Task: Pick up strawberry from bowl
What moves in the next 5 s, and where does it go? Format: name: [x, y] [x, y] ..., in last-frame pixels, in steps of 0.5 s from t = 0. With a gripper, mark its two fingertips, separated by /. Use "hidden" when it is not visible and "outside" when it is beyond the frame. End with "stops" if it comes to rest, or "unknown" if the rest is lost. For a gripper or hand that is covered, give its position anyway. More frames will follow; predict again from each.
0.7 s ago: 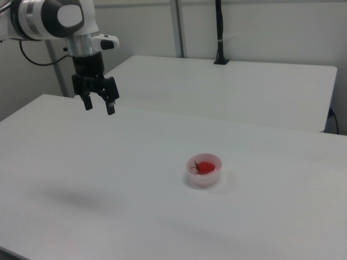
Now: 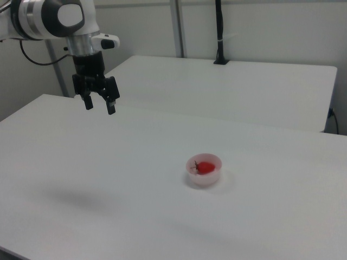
red strawberry: [204, 167] [204, 167] [204, 167] [204, 167] [204, 167] [204, 167] [205, 167] [205, 167] [209, 170] [224, 179] [239, 188]
gripper: [112, 113]/[92, 109] [119, 118]/[98, 114] [155, 133]/[135, 127] [187, 146]/[176, 136] [200, 158]/[197, 145] [211, 169]/[210, 155] [208, 175]/[207, 162] [205, 177]/[204, 165] [207, 171]/[206, 162] [217, 165]/[212, 158] [247, 192]/[237, 186]

